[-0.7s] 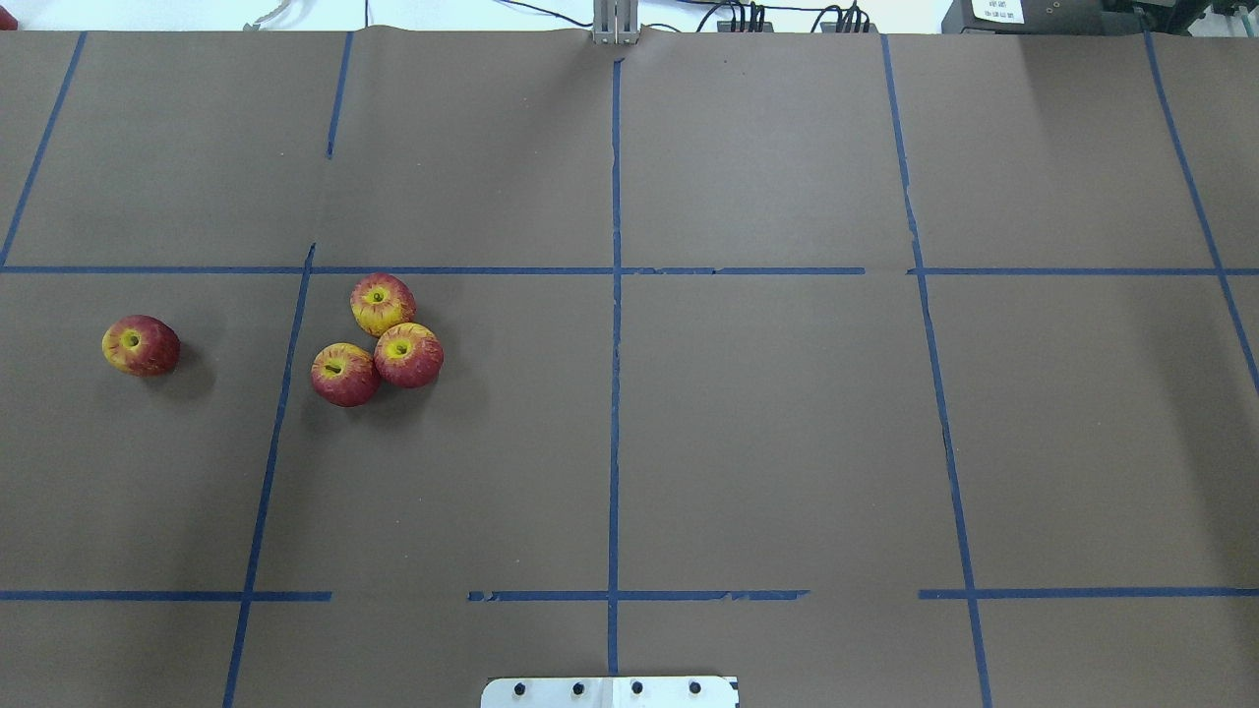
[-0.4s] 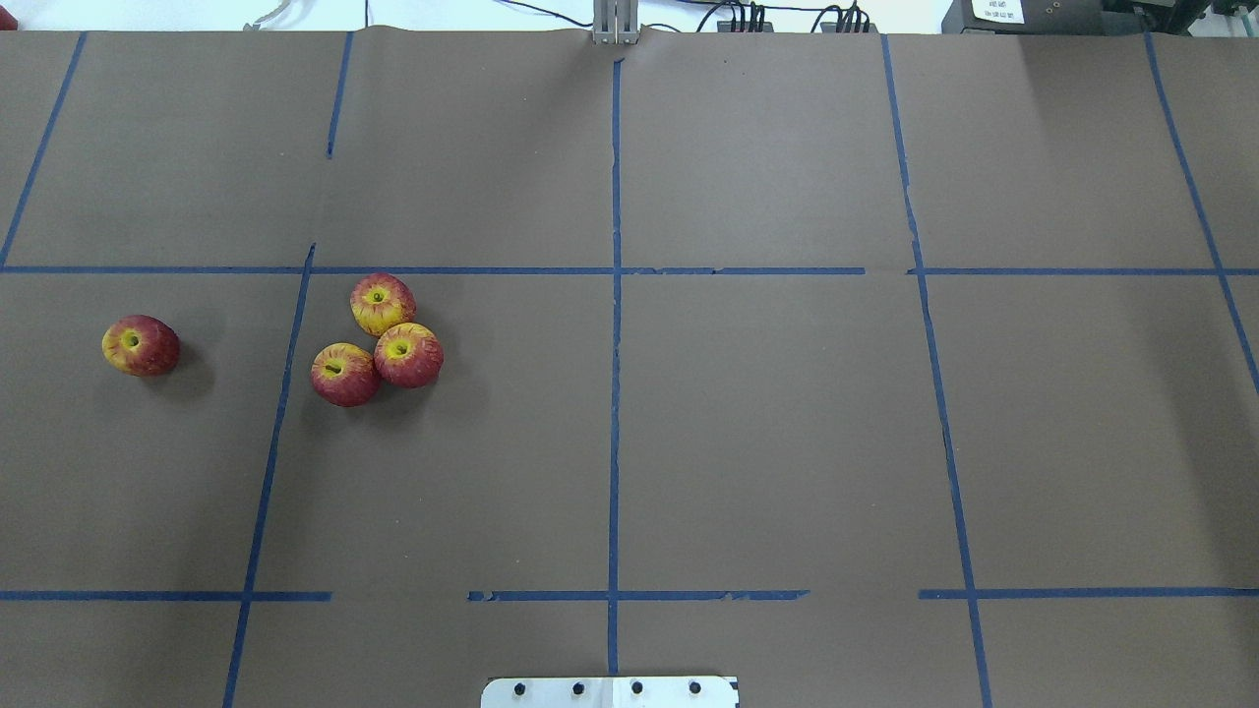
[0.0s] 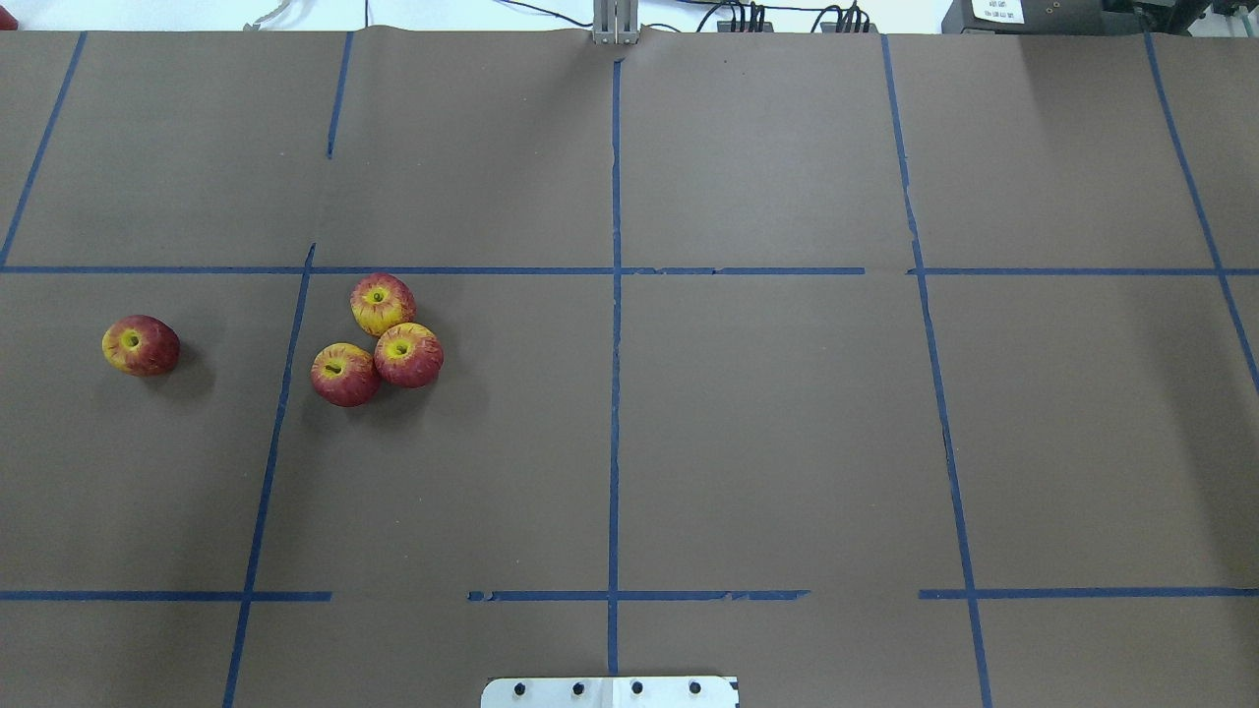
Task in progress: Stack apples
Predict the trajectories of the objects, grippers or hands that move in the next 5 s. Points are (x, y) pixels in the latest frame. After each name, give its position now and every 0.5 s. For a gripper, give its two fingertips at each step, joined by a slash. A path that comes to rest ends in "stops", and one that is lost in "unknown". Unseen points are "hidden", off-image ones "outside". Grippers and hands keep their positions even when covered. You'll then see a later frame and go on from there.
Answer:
red-yellow apple: (142, 346) (142, 346) (142, 346) (142, 346) (142, 346) (142, 346) (142, 346) (147, 342) (173, 328) (260, 305) (327, 309)
robot's left gripper: outside outside outside outside/(27, 303) (41, 318)/(118, 316) (86, 330)/(161, 329) (90, 342)/(165, 343) (106, 352)/(173, 353) (141, 335)/(197, 337) (235, 305)/(290, 299) (303, 318)/(357, 310)

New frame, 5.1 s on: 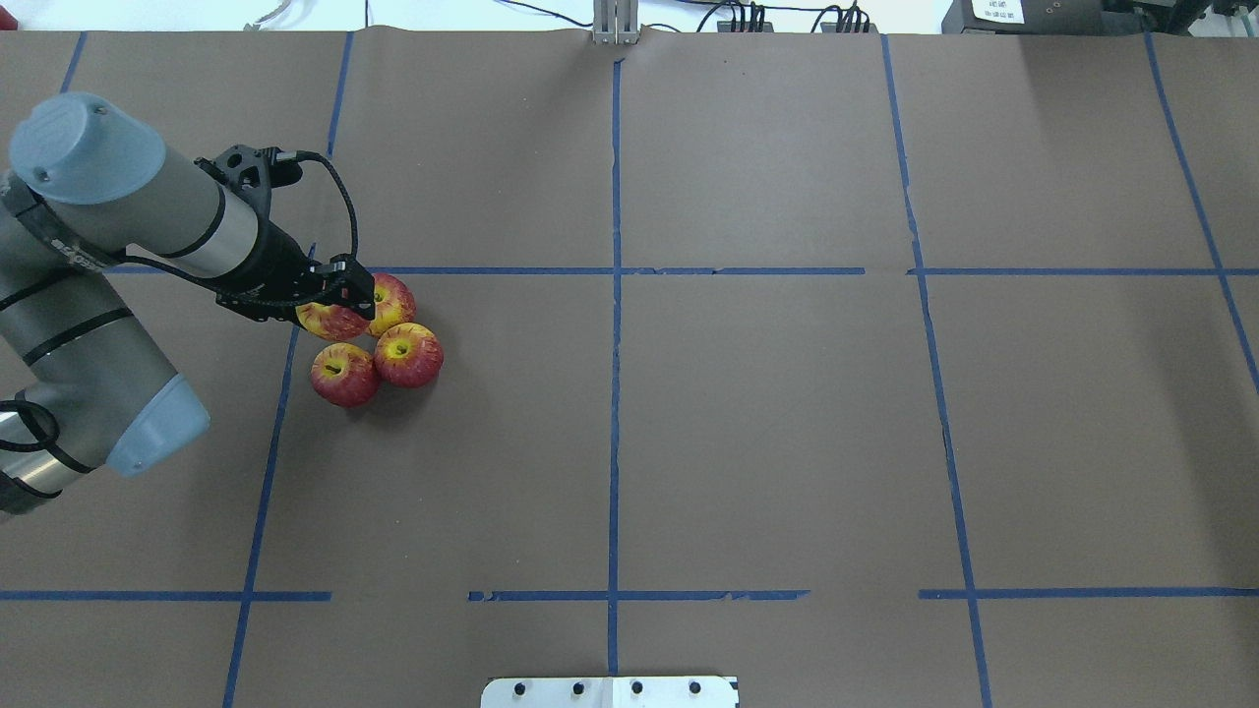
red-yellow apple: (334, 311) (351, 326) (356, 330) stops
robot's left gripper: (309, 321)/(363, 313) (328, 340)/(382, 334) (331, 342)/(384, 336) (322, 339)/(392, 331) (281, 299)/(353, 290) outside/(60, 257) outside outside outside outside outside

